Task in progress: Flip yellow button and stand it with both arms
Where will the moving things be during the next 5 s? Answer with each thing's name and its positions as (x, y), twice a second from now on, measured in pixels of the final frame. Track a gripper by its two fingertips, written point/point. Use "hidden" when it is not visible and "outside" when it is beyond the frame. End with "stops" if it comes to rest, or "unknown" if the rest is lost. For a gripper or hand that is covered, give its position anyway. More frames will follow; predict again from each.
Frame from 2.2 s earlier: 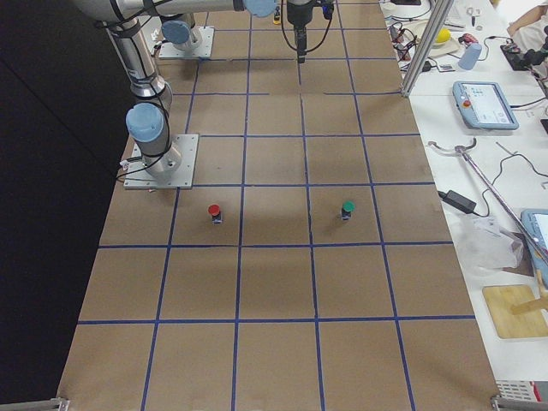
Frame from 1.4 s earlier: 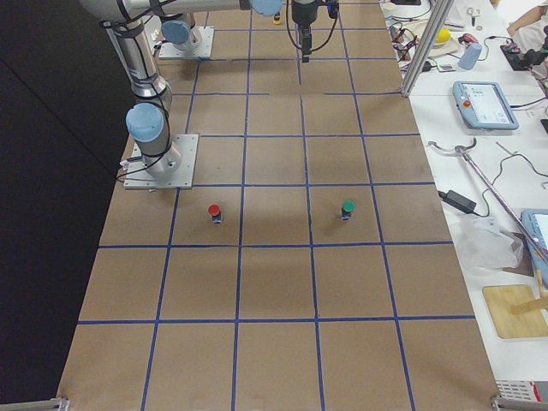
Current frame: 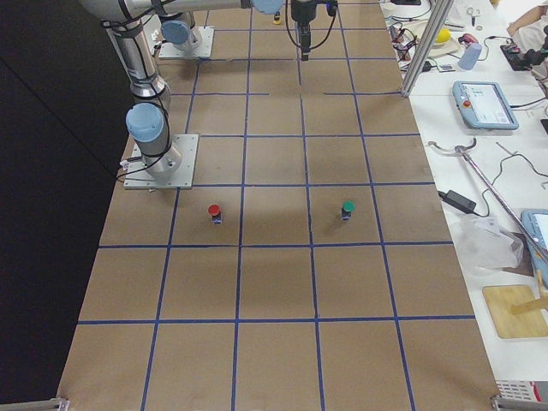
robot's left gripper: outside outside outside outside outside outside outside outside outside/(266, 2) (281, 6)/(267, 9) (283, 8)/(268, 11)

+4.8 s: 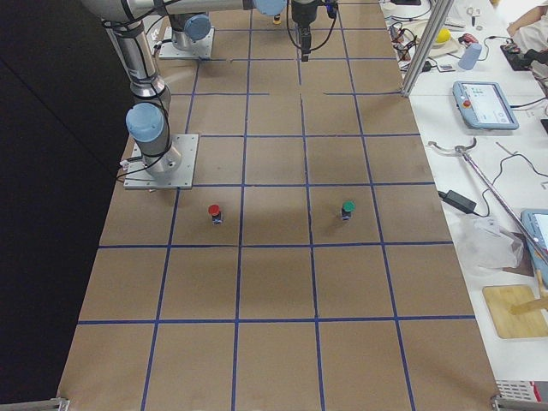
robot's left gripper: (282, 8)/(268, 10) (283, 10)/(269, 12) (278, 13)/(272, 14) (281, 11)/(275, 12) (286, 8)/(282, 9) (288, 15)/(287, 15) (292, 17)/(295, 14) (297, 12)/(302, 7) (302, 11)/(308, 5) stops
robot's right gripper: (302, 45)/(305, 61) (302, 45)/(305, 62) (302, 45)/(305, 62) (302, 45)/(305, 62) (302, 45)/(305, 62) (302, 45)/(305, 62) (302, 45)/(305, 62) (302, 45)/(305, 62) (302, 43)/(304, 61) (303, 41)/(302, 61) (294, 30)/(286, 54)

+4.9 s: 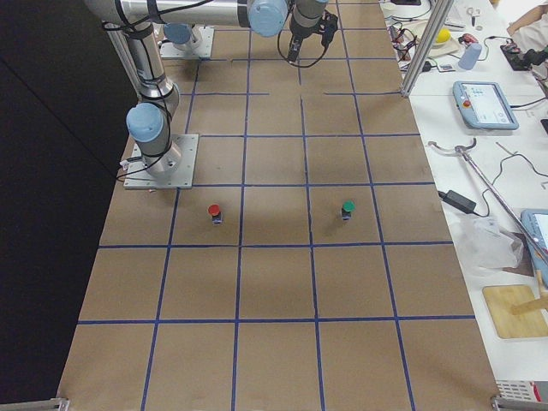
yellow push button: hidden hidden hidden (304, 13) (303, 13) (302, 12) (301, 12) (300, 11) (302, 19) (305, 29) (308, 40)
robot's left gripper: (302, 14)/(308, 7) (302, 14)/(308, 7) (299, 14)/(305, 7) (297, 11)/(303, 4) (296, 10)/(303, 3) (296, 11)/(303, 4) (296, 10)/(303, 3) (296, 9)/(303, 2) (290, 13)/outside (286, 8)/outside (291, 11)/(307, 4)
robot's right gripper: (295, 33)/(288, 57) (297, 7)/(284, 32) (318, 2)/(307, 29) (319, 11)/(309, 38) (315, 7)/(305, 33) (313, 4)/(304, 29) (305, 9)/(301, 21) (306, 8)/(302, 19) (307, 4)/(303, 15) (309, 5)/(305, 17) (314, 15)/(312, 28)

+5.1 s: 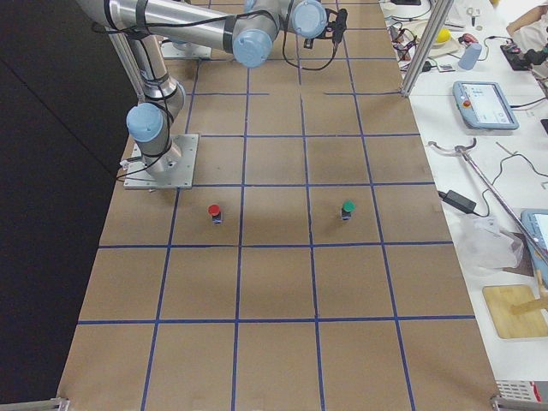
yellow push button: (308, 41) (302, 74) (296, 107) (293, 144) (292, 184) (290, 209) (285, 209) (279, 208) stops
robot's left gripper: (290, 11)/(306, 6) outside/(288, 3) outside outside/(273, 1) outside/(271, 3) stops
robot's right gripper: (314, 18)/(312, 31) (309, 57)/(310, 68) (298, 97)/(304, 105) (289, 140)/(299, 145) (290, 186)/(302, 186) (284, 204)/(295, 202) (278, 203)/(289, 201) (274, 201)/(289, 199) (274, 199)/(300, 198) (285, 175)/(312, 182) (291, 119)/(313, 135)

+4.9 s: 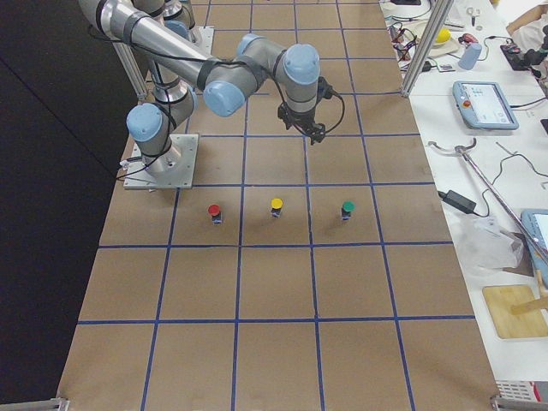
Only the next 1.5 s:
robot's right gripper: (291, 128)/(313, 143) (296, 82)/(313, 99) (297, 52)/(307, 70) (300, 41)/(305, 57)

